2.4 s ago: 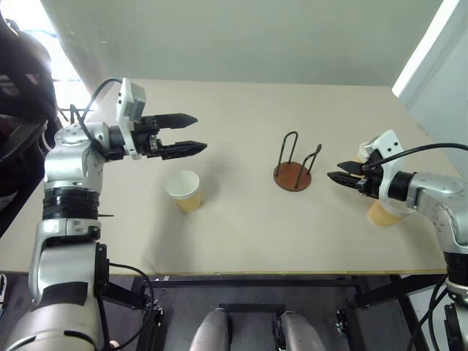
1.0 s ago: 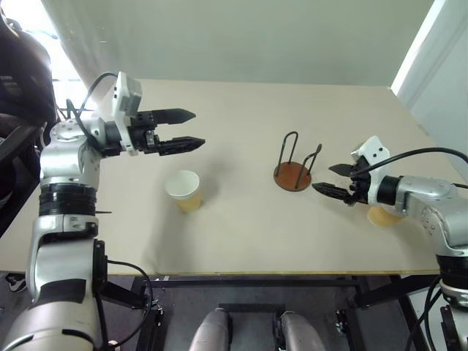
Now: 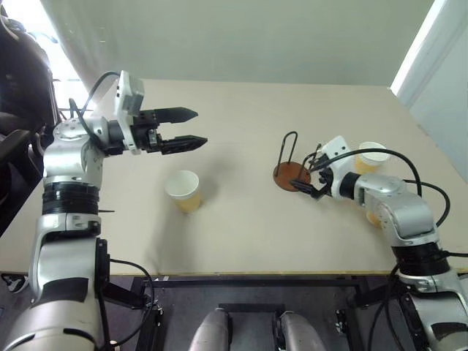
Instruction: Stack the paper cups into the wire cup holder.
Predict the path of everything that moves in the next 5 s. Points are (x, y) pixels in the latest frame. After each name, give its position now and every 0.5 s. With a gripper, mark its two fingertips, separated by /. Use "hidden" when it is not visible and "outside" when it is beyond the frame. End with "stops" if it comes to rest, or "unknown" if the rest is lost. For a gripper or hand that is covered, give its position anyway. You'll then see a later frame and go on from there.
wire cup holder with wooden base: (295, 167) (295, 167) (295, 167) (294, 167) (290, 167) (279, 172) (269, 183) (272, 183) (275, 185) (278, 186) (281, 188)
left gripper: (198, 114)/(208, 140) (202, 119)/(208, 145) (204, 128)/(208, 155) (205, 130)/(208, 157) (206, 130)/(209, 157) (208, 129)/(211, 156) (211, 127)/(214, 155) (207, 126)/(210, 154) (208, 127)/(211, 155) stops
right gripper: (307, 162)/(290, 182) (299, 164)/(284, 178) (292, 163)/(281, 176) (292, 165)/(289, 170) (290, 167)/(287, 170) (282, 173)/(281, 177) (273, 184)/(271, 187) (275, 184)/(273, 188) (283, 182)/(282, 193) (291, 180)/(290, 197) (298, 176)/(297, 203)

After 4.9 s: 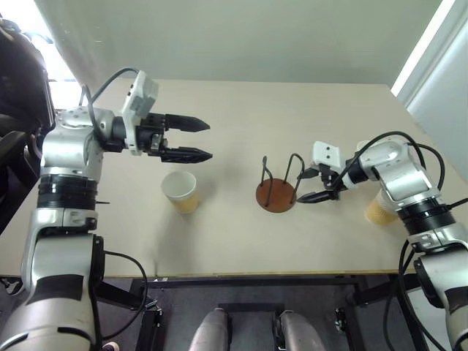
yellow and white paper cup: (184, 191) (184, 191) (184, 191) (184, 191) (184, 191) (184, 191) (184, 191) (184, 191) (187, 182) (194, 158) (206, 136)
left gripper: (211, 128)/(213, 156) (208, 132)/(210, 161) (197, 145)/(195, 177) (189, 156)/(184, 189) (183, 163)/(174, 197) (181, 172)/(168, 205) (182, 186)/(169, 218) (184, 193)/(171, 221) (182, 184)/(177, 200) (189, 162)/(188, 174) (199, 140)/(203, 150)
right gripper: (297, 178)/(296, 201) (310, 165)/(307, 195) (320, 152)/(320, 185) (325, 144)/(326, 180) (333, 143)/(335, 180) (340, 145)/(342, 181) (340, 145)/(342, 181) (340, 145)/(342, 181) (342, 146)/(344, 181) (348, 147)/(349, 181) (354, 148)/(354, 181)

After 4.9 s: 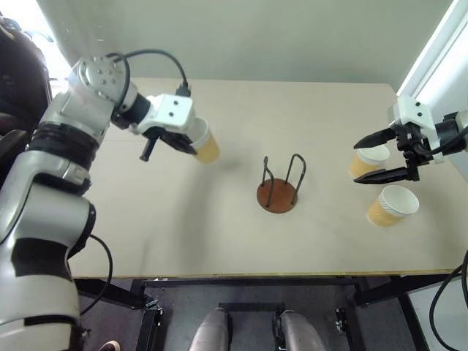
yellow and white paper cup: (200, 140) (227, 126) (248, 119) (259, 117) (260, 121) (265, 122) (272, 123) (277, 128) (280, 131) (283, 135) (283, 139)
left gripper: (194, 144)/(197, 154) (220, 131)/(224, 140) (240, 123)/(244, 135) (251, 120)/(255, 133) (252, 123)/(256, 137) (256, 124)/(260, 137) (262, 125)/(267, 138) (268, 131)/(271, 143) (270, 134)/(273, 147) (273, 137)/(276, 150) (273, 141)/(275, 154)
right gripper: (353, 148)/(353, 181) (357, 150)/(358, 183) (358, 152)/(360, 186) (358, 154)/(360, 188) (357, 155)/(358, 189) (356, 155)/(358, 189) (358, 155)/(360, 190) (362, 151)/(363, 186) (361, 141)/(362, 176) (361, 131)/(362, 167) (364, 128)/(365, 164)

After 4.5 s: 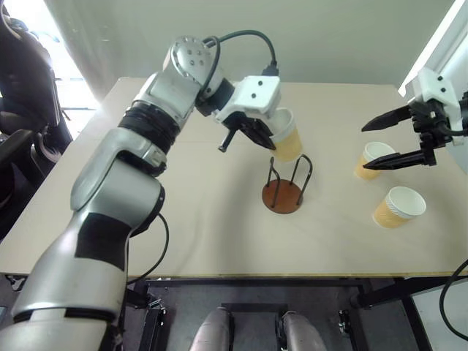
yellow and white paper cup: (283, 135) (283, 139) (284, 144) (287, 150) (288, 166) (287, 182) stops
left gripper: (273, 137)/(276, 150) (273, 141)/(275, 154) (275, 145)/(276, 157) (277, 152)/(275, 163) (286, 148)/(276, 168) (292, 106)/(285, 141) (265, 77)/(271, 109) (258, 84)/(265, 115) (251, 88)/(259, 117) (246, 88)/(254, 116) (236, 102)/(242, 129)
right gripper: (361, 131)/(362, 167) (364, 128)/(365, 164) (366, 127)/(367, 162) (367, 127)/(368, 162) (367, 127)/(369, 163) (362, 132)/(363, 167) (360, 139)/(356, 170) (369, 145)/(364, 172) (373, 153)/(370, 176) (371, 159)/(369, 177) (367, 160)/(365, 171)

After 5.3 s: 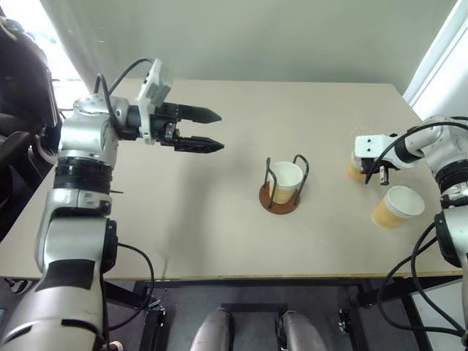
yellow and white paper cup: (365, 162) (350, 146) (314, 129) (293, 132) (290, 143) (289, 148) (295, 150) (293, 154) (291, 160) (287, 169) (284, 177)
left gripper: (222, 119)/(224, 147) (222, 132)/(224, 160) (229, 140)/(230, 167) (235, 140)/(235, 167) stops
right gripper: (363, 161)/(362, 170) (356, 151)/(352, 159) (324, 133)/(317, 145) (304, 134)/(297, 147) (300, 147)/(294, 158) (299, 153)/(294, 164) (304, 154)/(300, 165) (303, 158)/(298, 169) (325, 167)/(324, 181) (354, 178)/(356, 196) (382, 189)/(388, 211)

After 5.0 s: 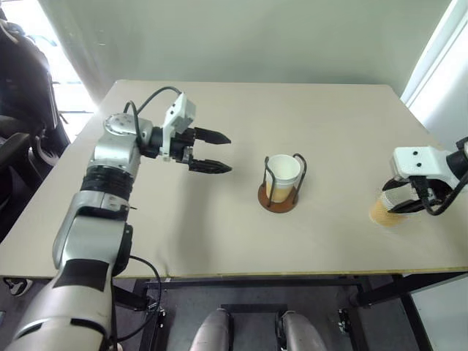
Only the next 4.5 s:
yellow and white paper cup: (394, 205) (394, 205) (394, 205) (394, 205) (394, 203) (380, 179) (349, 140) (318, 130) (304, 133) (298, 144)
left gripper: (232, 142)/(233, 169) (234, 139)/(231, 170) (239, 137)/(233, 171) (231, 135)/(225, 171) (226, 143)/(219, 178) (224, 149)/(218, 181) stops
right gripper: (382, 189)/(388, 211) (396, 196)/(403, 219) (396, 201)/(403, 224) (397, 205)/(401, 227) (399, 208)/(398, 216) (385, 186)/(383, 195) (358, 150)/(354, 159) (329, 141)/(325, 151) (316, 143)/(311, 153) (310, 153)/(306, 162)

